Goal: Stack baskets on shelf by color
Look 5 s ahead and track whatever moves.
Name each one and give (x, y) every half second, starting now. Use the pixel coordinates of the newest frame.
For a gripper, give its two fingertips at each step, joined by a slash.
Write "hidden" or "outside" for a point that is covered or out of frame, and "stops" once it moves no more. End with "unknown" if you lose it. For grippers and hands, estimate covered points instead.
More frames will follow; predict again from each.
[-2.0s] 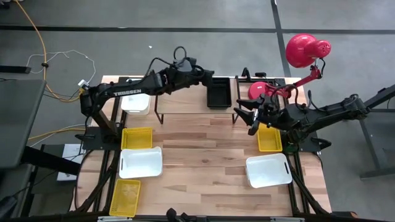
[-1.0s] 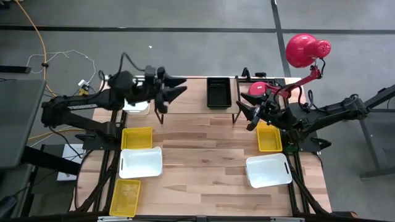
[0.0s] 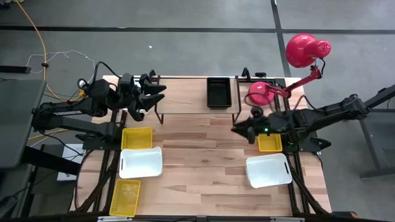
yellow plastic basket: (269, 138) (269, 138) (269, 138) (267, 136) (262, 133) (248, 134) (210, 110) (195, 87) (196, 85) (197, 90) (197, 93)
robot's right gripper: (231, 130)/(233, 127) (235, 147)/(238, 143) (254, 141)/(260, 138) (252, 140)/(261, 139) (256, 137)/(257, 137) (251, 129)/(251, 129) (213, 100)/(213, 100) (197, 86)/(197, 86) (206, 83)/(206, 83) (201, 93)/(201, 93) (200, 93)/(200, 93)

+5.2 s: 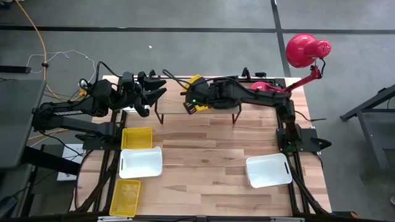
robot's left gripper: (166, 81)/(166, 88) (166, 81)/(166, 88) (172, 83)/(173, 89) (185, 88)/(187, 91) (174, 94)/(174, 94) (180, 87)/(180, 87) (187, 76)/(187, 76) (185, 64)/(185, 64) (178, 63)/(178, 63) (188, 87)/(188, 87) (177, 116)/(177, 116)
robot's right gripper: (198, 96)/(198, 96) (193, 95)/(197, 93) (214, 91)/(220, 84) (250, 94)/(252, 93) (244, 102)/(244, 101) stops

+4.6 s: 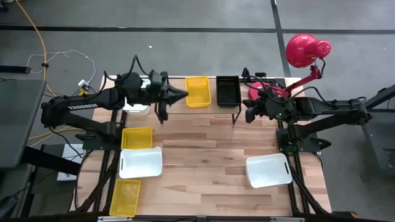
yellow plastic basket: (137, 139) (137, 139) (137, 139) (137, 139) (137, 139) (137, 139) (137, 139) (137, 138) (143, 135) (161, 125) (194, 96)
robot's left gripper: (188, 94)/(188, 94) (173, 117)/(173, 117) (163, 121)/(163, 122) (156, 134)/(161, 138) (148, 133)/(156, 134) (148, 134)/(155, 135) (149, 134)/(155, 135) (150, 135)/(152, 136) (152, 132)/(152, 132) (157, 125)/(157, 125) (197, 101)/(197, 101)

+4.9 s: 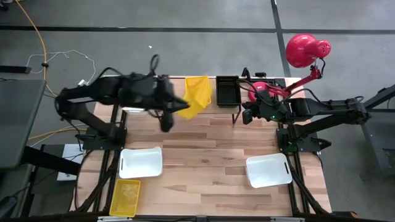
yellow plastic basket: (194, 99) (196, 85) (197, 82) (197, 85) (197, 89) (198, 91) stops
robot's left gripper: (191, 105)/(191, 105) (200, 93)/(200, 93) (200, 95)/(200, 95) (201, 99)/(201, 99) (201, 98)/(201, 100) (202, 91)/(204, 100) (182, 69)/(183, 70) (176, 85)/(176, 85) (185, 83)/(185, 83) (187, 76)/(187, 76) (189, 67)/(189, 67)
robot's right gripper: (242, 104)/(242, 104) (242, 104)/(242, 104) (243, 103)/(243, 103) (243, 102)/(243, 102) (243, 102)/(243, 102) (243, 102)/(243, 102) (243, 102)/(243, 102) (244, 103)/(244, 103) (244, 103)/(244, 103) (243, 103)/(243, 103) (232, 114)/(232, 114)

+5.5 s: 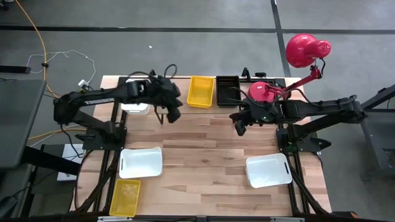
yellow plastic basket: (125, 198) (125, 198) (125, 198) (125, 198) (125, 198) (125, 198) (125, 198) (125, 198) (125, 198) (128, 195) (154, 187)
white plastic basket: (141, 163) (141, 163) (141, 163) (141, 163) (141, 163) (141, 163) (141, 163) (141, 163) (141, 163) (144, 154) (146, 152)
robot's left gripper: (183, 104)/(183, 104) (187, 102)/(187, 102) (179, 91)/(179, 91) (170, 100)/(170, 100) (171, 108)/(170, 110) (161, 164)/(156, 170) (142, 192)/(137, 203) (137, 195)/(143, 202) (135, 192)/(142, 196) (138, 198)/(138, 198) (156, 189)/(156, 189)
robot's right gripper: (230, 117)/(230, 117) (230, 115)/(230, 115) (235, 112)/(235, 112) (236, 109)/(236, 109) (236, 109)/(236, 109) (237, 106)/(237, 106) (238, 107)/(238, 107) (241, 111)/(241, 111) stops

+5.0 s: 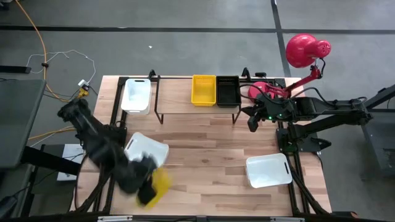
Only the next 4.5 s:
yellow plastic basket: (154, 187) (183, 105) (199, 74) (205, 81) (206, 83) (207, 85) stops
robot's left gripper: (156, 189)/(156, 189) (194, 96)/(194, 96) (200, 80)/(200, 80) (209, 88)/(210, 88) (208, 88)/(208, 88) (208, 93)/(208, 93) (206, 92)/(209, 93) (204, 89)/(211, 93) (200, 74)/(206, 78) (212, 72)/(218, 75)

